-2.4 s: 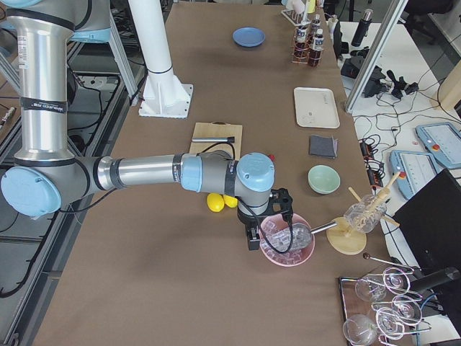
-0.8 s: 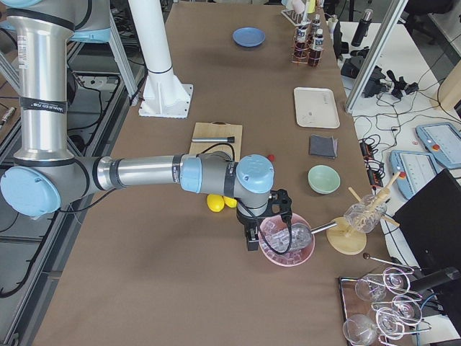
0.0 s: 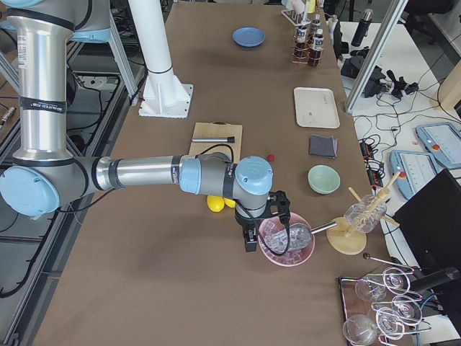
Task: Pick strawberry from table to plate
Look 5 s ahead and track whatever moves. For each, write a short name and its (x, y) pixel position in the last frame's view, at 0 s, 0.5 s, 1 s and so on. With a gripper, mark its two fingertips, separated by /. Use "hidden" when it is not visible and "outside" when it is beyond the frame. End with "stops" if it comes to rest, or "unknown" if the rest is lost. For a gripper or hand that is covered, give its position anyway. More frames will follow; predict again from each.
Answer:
blue plate: (249, 37) (249, 37) (249, 37) (249, 37) (249, 37) (249, 37) (249, 37) (250, 37) (251, 38) (253, 41) (254, 48)
robot's left gripper: outside outside outside/(252, 3) (255, 10)/(254, 15) (256, 19)/(254, 24) (254, 25)/(252, 29) (253, 28)/(251, 33) (254, 30)/(251, 34) (253, 31)/(252, 34) (253, 33)/(253, 33) (256, 36)/(256, 36)

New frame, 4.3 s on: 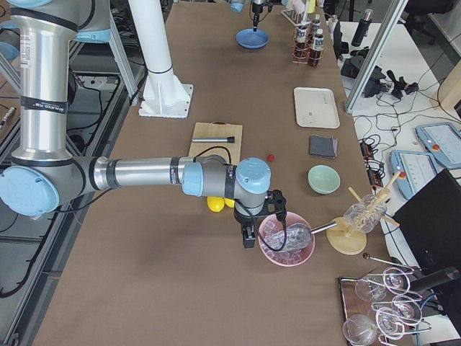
blue plate: (252, 38) (254, 46) (253, 58) (246, 79) (240, 100) stops
robot's left gripper: (253, 33)/(253, 33) (256, 33)/(256, 33) (252, 52)/(252, 52) (243, 78)/(243, 78) (237, 89)/(237, 89) (236, 92)/(236, 92) (236, 90)/(237, 93) (236, 88)/(238, 92) (237, 88)/(238, 92) (237, 87)/(238, 92) (238, 84)/(239, 90)
robot's right gripper: (242, 217)/(246, 243) (242, 217)/(246, 243) (252, 206)/(257, 230) (266, 185)/(270, 206) (269, 166)/(273, 185) (270, 155)/(273, 172) (270, 149)/(273, 165) (270, 149)/(274, 164) (270, 151)/(273, 164) (270, 155)/(271, 160) (272, 140)/(273, 145)

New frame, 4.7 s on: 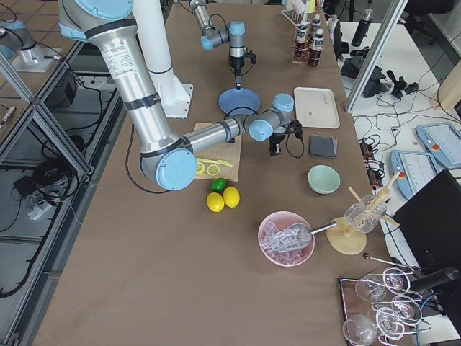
robot's left gripper: (237, 86)/(238, 92) (243, 75)/(244, 82) (250, 62)/(251, 70) (255, 55)/(257, 63) (256, 54)/(257, 62) (256, 54)/(257, 62) (256, 54)/(257, 62) (259, 47)/(261, 54) (265, 21)/(265, 28) outside/(267, 1) outside
robot's right gripper: (271, 150)/(273, 155) (265, 124)/(265, 130) (246, 100)/(245, 104) (237, 97)/(236, 101) (237, 100)/(237, 104) (238, 101)/(238, 105) (239, 100)/(238, 108) (247, 94)/(246, 107) (267, 117)/(268, 133) (269, 181)/(275, 202) (265, 224)/(273, 251)

